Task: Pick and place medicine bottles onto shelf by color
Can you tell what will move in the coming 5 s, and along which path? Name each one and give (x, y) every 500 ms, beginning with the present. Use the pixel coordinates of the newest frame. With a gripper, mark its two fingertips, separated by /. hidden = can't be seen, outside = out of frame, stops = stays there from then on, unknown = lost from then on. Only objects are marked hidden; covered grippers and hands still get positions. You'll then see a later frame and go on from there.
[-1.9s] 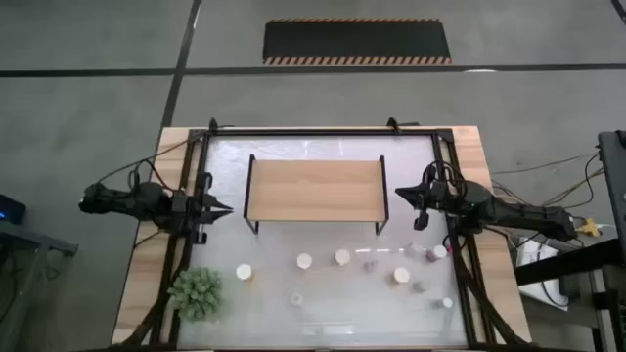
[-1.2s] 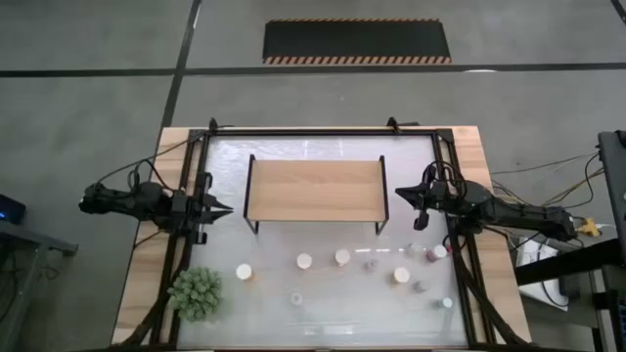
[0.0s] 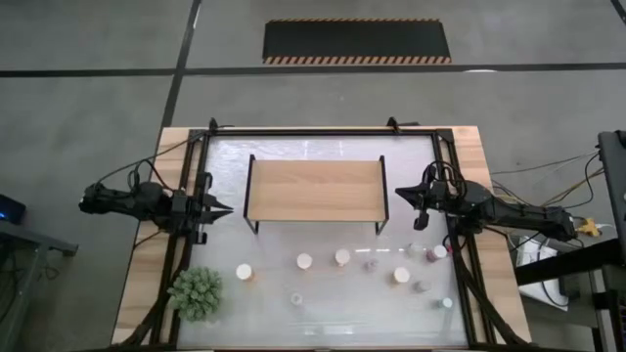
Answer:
robot's left gripper: (235, 211)/(235, 212) (235, 211)/(235, 212) (235, 211)/(234, 212) (235, 211)/(234, 212) (235, 211)/(234, 212) (221, 201)/(221, 201) (211, 194)/(211, 195) stops
robot's right gripper: (392, 192)/(392, 192) (392, 192)/(392, 192) (392, 192)/(392, 192) (392, 192)/(392, 192) (393, 189)/(393, 189) (398, 183)/(398, 183) (406, 176)/(406, 176) (368, 190)/(368, 190) (350, 217)/(350, 217) (365, 262)/(365, 262) (381, 283)/(382, 282)

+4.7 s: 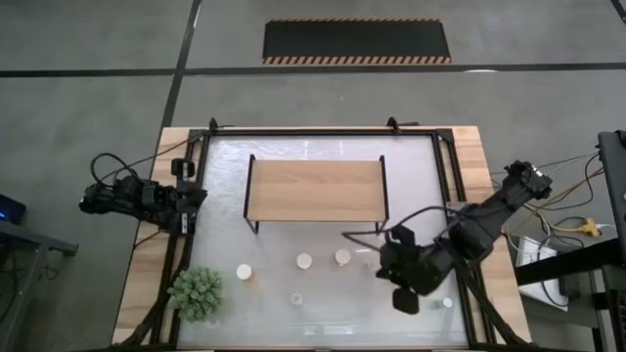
robot's right gripper: (377, 277)/(377, 277) (375, 284)/(376, 278) (380, 275)/(383, 258) (371, 279)/(375, 259) (369, 273)/(373, 257) (370, 269)/(372, 262) (371, 278)/(373, 269) (370, 281)/(371, 271) (342, 231)/(345, 222) (326, 176)/(329, 168) (294, 170)/(297, 161)

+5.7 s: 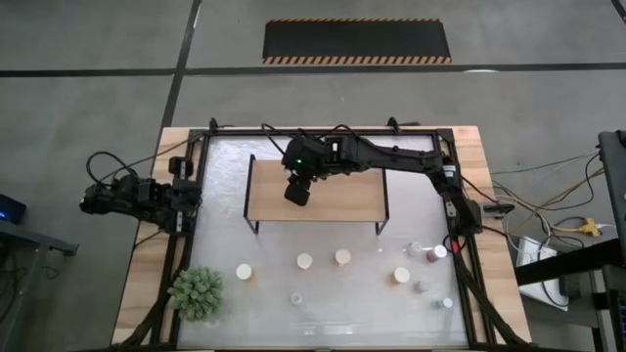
robot's right gripper: (290, 177)/(293, 170) (288, 181)/(292, 174) (288, 184)/(293, 173) (293, 180)/(300, 166) (298, 196)/(298, 195) (293, 193)/(293, 192) (293, 181)/(293, 181) (293, 175)/(293, 175) (295, 210)/(295, 210) (328, 262)/(328, 262) (384, 278)/(388, 274)

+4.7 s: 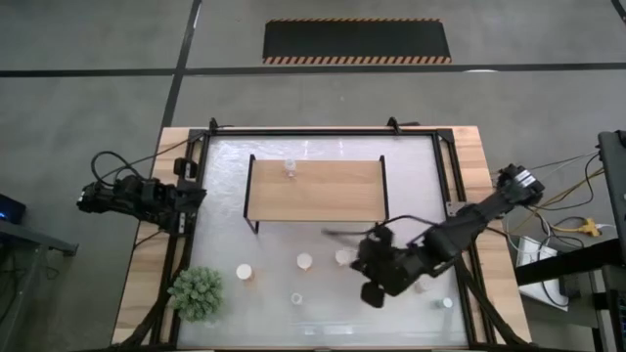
robot's right gripper: (353, 266)/(353, 266) (393, 283)/(404, 277) (390, 286)/(410, 277) (396, 280)/(415, 271) (392, 281)/(410, 273) (391, 284)/(402, 279) (377, 305)/(386, 296) (347, 268)/(354, 258) (361, 191)/(369, 182) (368, 162)/(377, 154) (365, 171)/(373, 162)

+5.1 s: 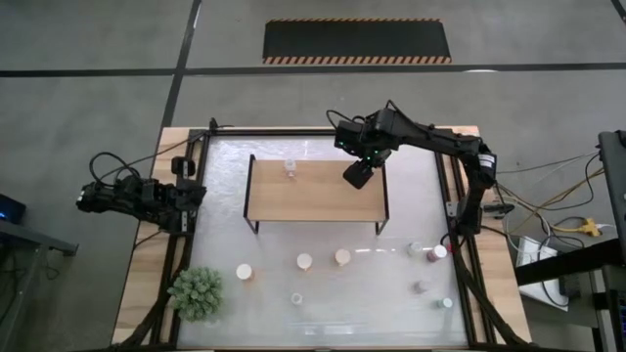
robot's left gripper: (211, 191)/(211, 192) (211, 192)/(211, 192) (217, 194)/(217, 195) (237, 199)/(237, 199) (261, 217)/(261, 217) (305, 238)/(305, 238) (326, 213)/(326, 213) (349, 189)/(349, 190) (356, 178)/(356, 179) stops
robot's right gripper: (364, 171)/(372, 162) (363, 172)/(373, 161) (367, 171)/(377, 158) (360, 232)/(363, 213) (371, 264)/(369, 247) (380, 228)/(382, 219) (379, 178)/(379, 178) (373, 153)/(373, 153) (368, 153)/(368, 153) (362, 156)/(362, 156) (361, 158)/(361, 158)

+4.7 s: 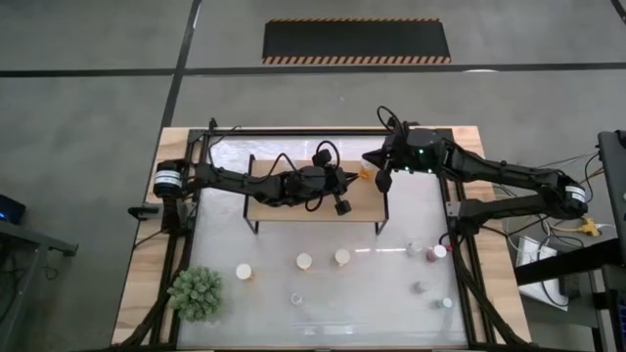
robot's left gripper: (357, 174)/(358, 174) (357, 174)/(357, 175) (357, 174)/(357, 175) (357, 173)/(357, 173) (357, 172)/(357, 173) (357, 172)/(357, 173) (356, 172)/(356, 172) (357, 173)/(357, 174) (333, 213)/(333, 214) (296, 258)/(296, 262) (304, 250)/(304, 272)
robot's right gripper: (362, 155)/(362, 155) (359, 160)/(359, 160) (358, 164)/(358, 164) (361, 159)/(361, 159) (362, 160)/(362, 160) (364, 164)/(364, 164) (362, 155)/(362, 155) (363, 157)/(363, 157) (374, 177)/(374, 177) (379, 229)/(379, 229) (379, 240)/(379, 240)

